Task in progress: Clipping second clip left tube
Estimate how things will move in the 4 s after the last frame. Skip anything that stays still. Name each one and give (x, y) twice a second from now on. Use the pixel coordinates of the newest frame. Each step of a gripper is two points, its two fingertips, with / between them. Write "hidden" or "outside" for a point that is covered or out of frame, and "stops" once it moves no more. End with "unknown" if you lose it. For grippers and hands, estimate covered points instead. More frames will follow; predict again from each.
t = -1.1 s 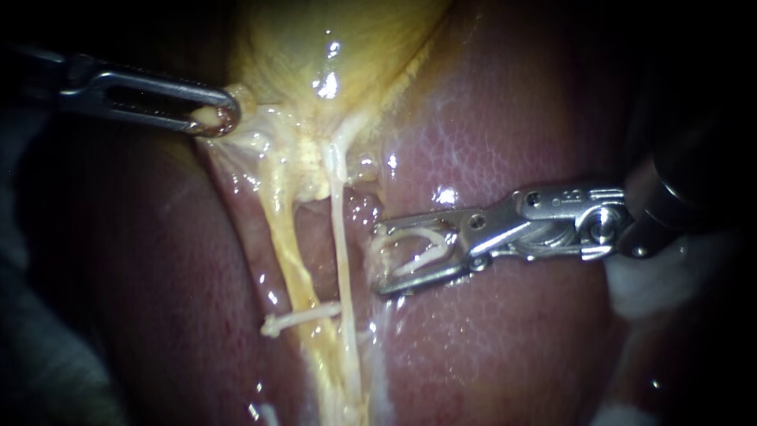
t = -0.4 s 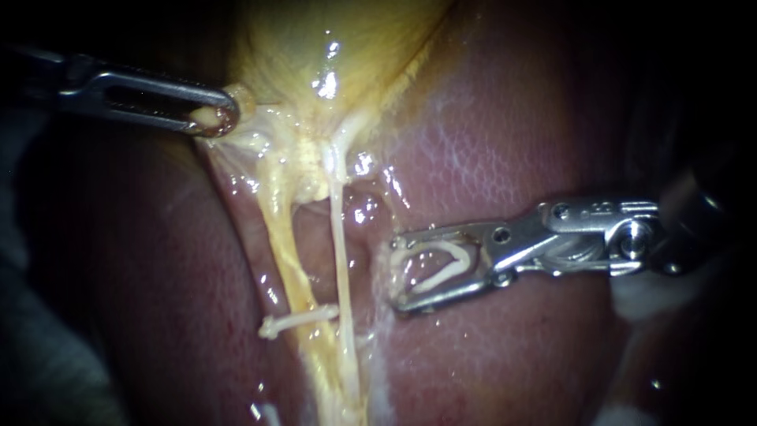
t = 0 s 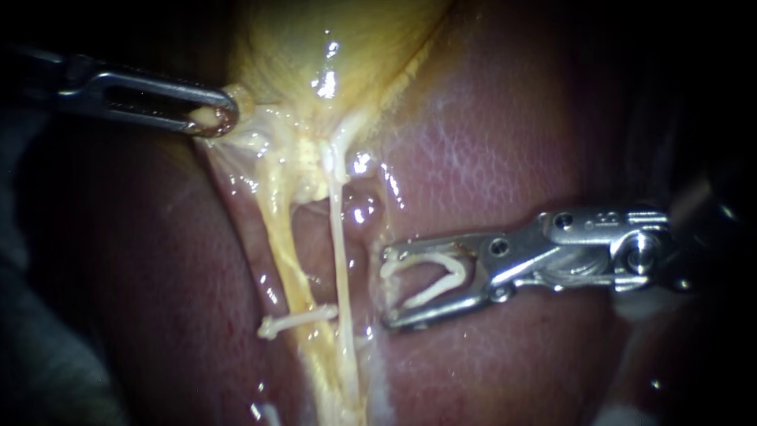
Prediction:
white V-shaped surgical clip: (422, 278) (374, 278) (357, 278) (336, 286) (315, 293) (297, 312) (285, 322) (281, 320) (278, 313)
yellowish tube (cystic duct): (296, 286) (296, 286) (296, 286) (296, 286) (296, 286) (291, 293) stops
white bar-shaped surgical clip: (299, 319) (299, 319) (299, 319) (299, 319) (299, 319) hidden hidden hidden (287, 338)
right gripper: (383, 252)/(387, 323) (337, 252)/(332, 323) (323, 253)/(315, 315) (304, 262)/(291, 324) (285, 270)/(267, 333) (263, 289)/(255, 354) (247, 304)/(245, 362) (239, 314)/(236, 349) (235, 310)/(232, 328)

